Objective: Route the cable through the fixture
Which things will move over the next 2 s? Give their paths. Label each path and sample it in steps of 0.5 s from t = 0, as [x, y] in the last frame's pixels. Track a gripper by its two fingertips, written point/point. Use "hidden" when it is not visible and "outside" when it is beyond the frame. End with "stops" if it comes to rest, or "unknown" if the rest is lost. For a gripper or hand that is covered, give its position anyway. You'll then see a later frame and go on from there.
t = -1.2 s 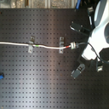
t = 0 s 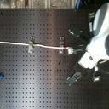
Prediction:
robot's right gripper: [87, 50]/[88, 49] [88, 49]/[88, 48] [88, 46]/[88, 45] [85, 46]/[85, 46] [84, 46]/[84, 45]

